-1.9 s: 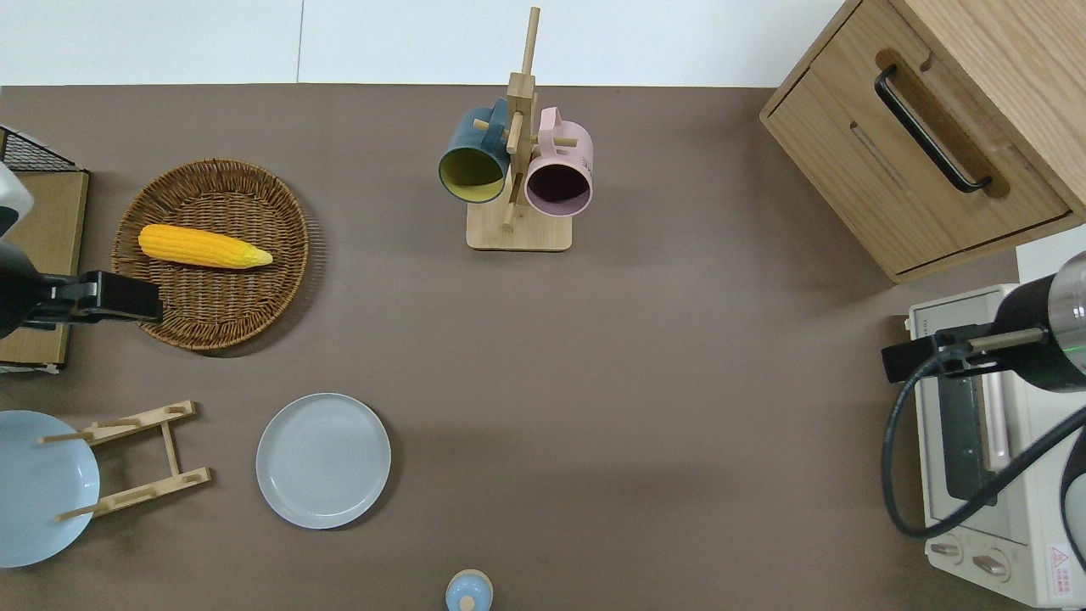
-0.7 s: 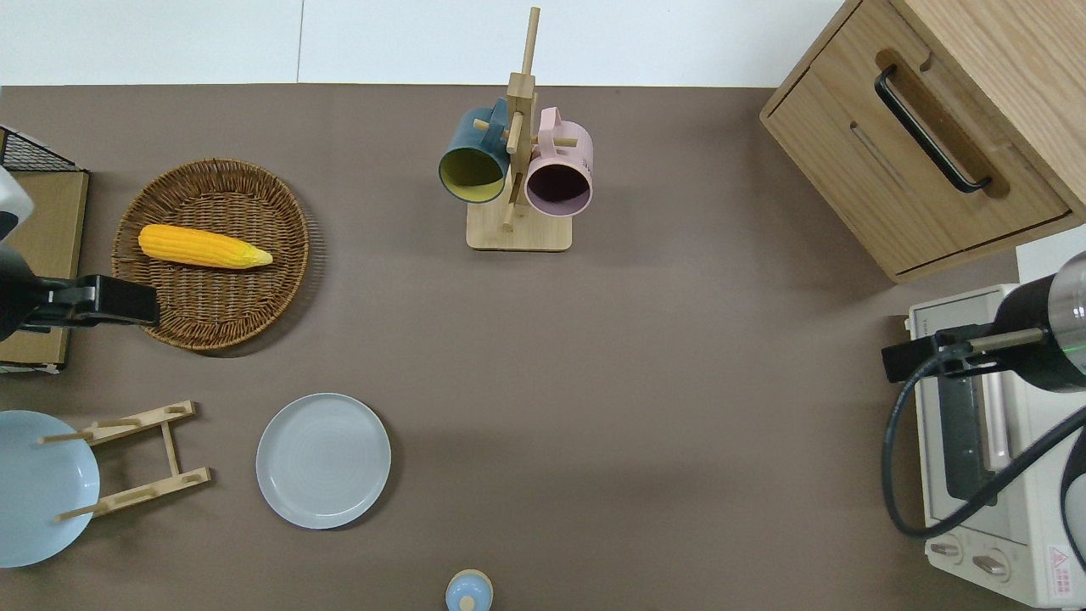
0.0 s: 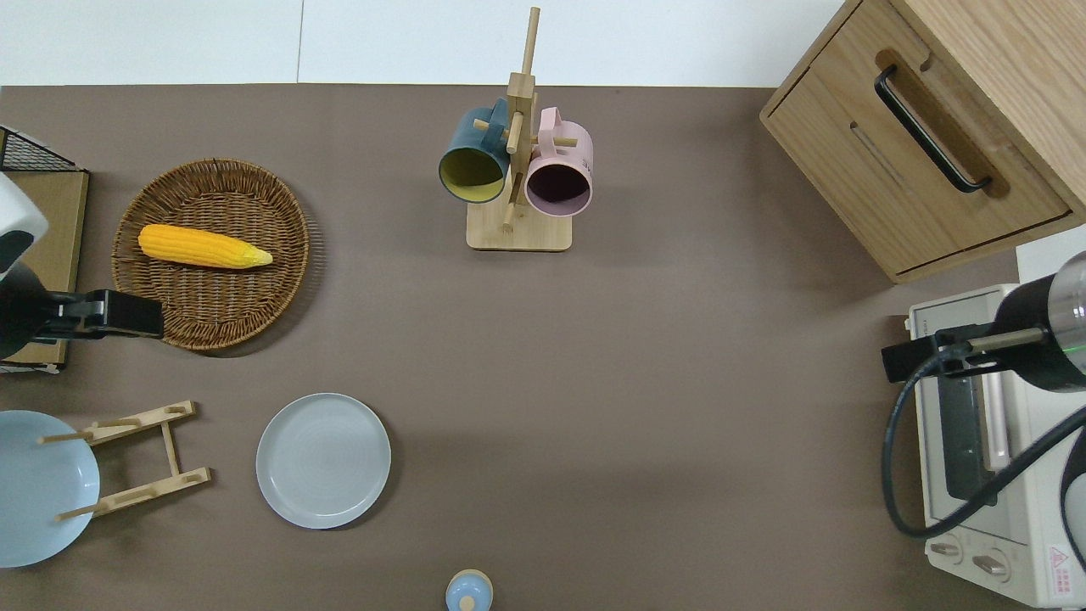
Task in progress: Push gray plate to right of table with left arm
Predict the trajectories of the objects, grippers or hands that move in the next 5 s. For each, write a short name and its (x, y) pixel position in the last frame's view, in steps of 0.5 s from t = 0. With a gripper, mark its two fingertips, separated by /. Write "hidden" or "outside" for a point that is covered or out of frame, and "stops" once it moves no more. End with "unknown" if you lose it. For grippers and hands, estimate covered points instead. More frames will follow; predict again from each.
robot's left gripper: (158, 328)/(58, 334) (192, 340)/(106, 345) (216, 366)/(143, 368) (227, 397)/(158, 398) (250, 429)/(186, 431) (274, 448)/(216, 454) (281, 454)/(227, 461) (291, 457)/(237, 463) (297, 459)/(244, 465) (284, 459)/(260, 462) (274, 460)/(269, 460)

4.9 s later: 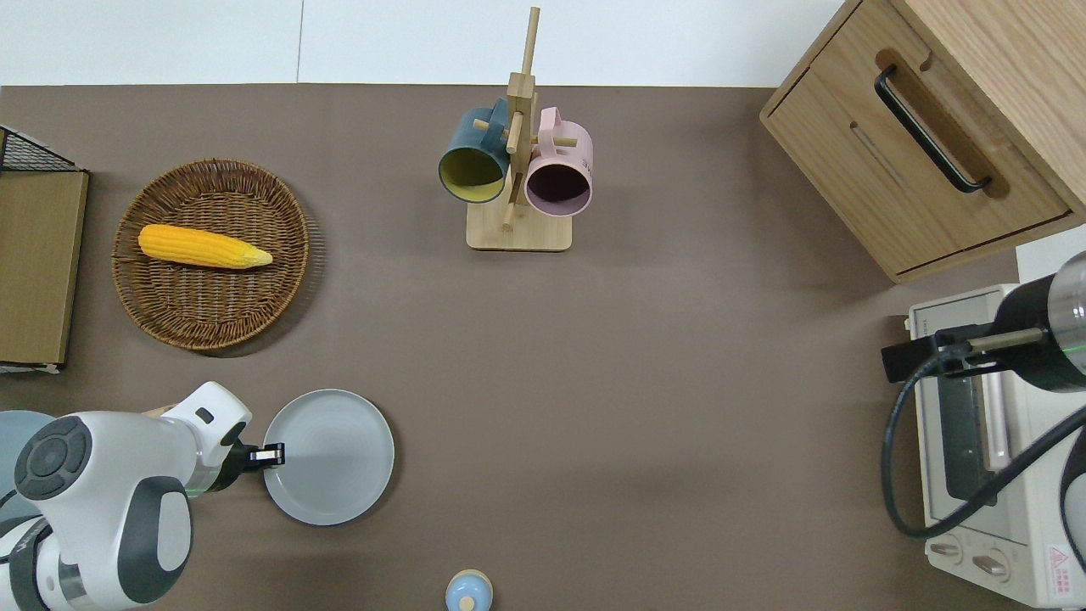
gray plate: (328, 457) (329, 455) (345, 451) (370, 449) (416, 457) (457, 465) (488, 466) (520, 464) (555, 461) (589, 458) (623, 457)
robot's left gripper: (274, 460)/(269, 460) (274, 460)/(271, 461) (287, 460)/(285, 461) (311, 461)/(308, 462) (363, 470)/(361, 471) (398, 478)/(395, 478) (433, 478)/(431, 478) (464, 477)/(462, 477) (496, 475)/(493, 475) (532, 474)/(529, 475) (565, 474)/(563, 474)

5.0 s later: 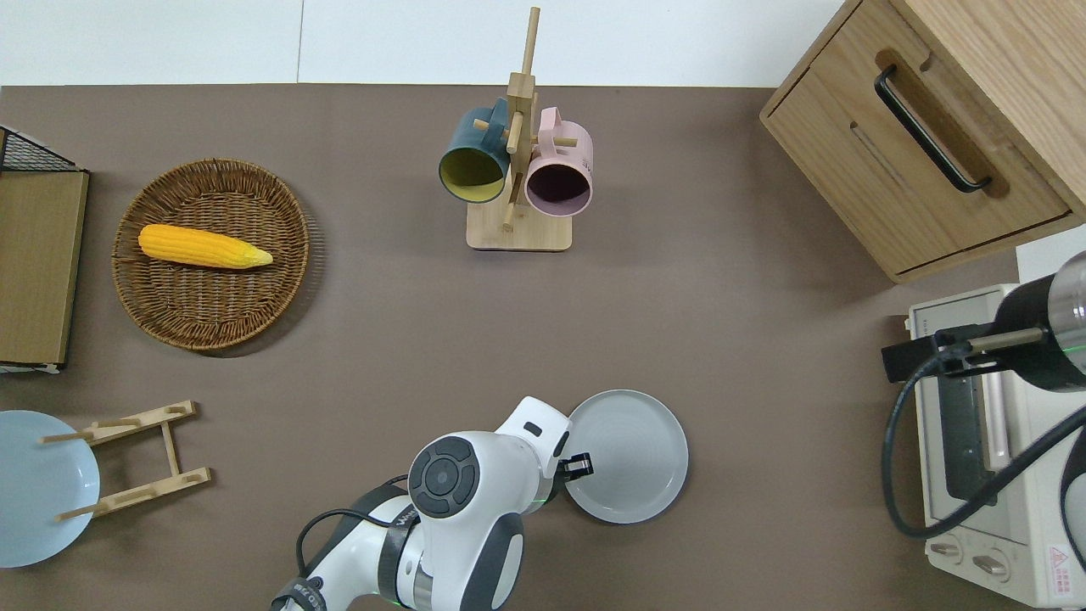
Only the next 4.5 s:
gray plate: (623, 457) (643, 443) (662, 436) stops
robot's left gripper: (565, 474)/(563, 474) (587, 464)/(585, 465) (607, 459)/(605, 460) (616, 452)/(606, 456) (640, 433)/(588, 456) (585, 405)/(529, 427) (456, 375)/(391, 390) (293, 351)/(219, 352) (176, 324)/(83, 320) (134, 320)/(33, 319)

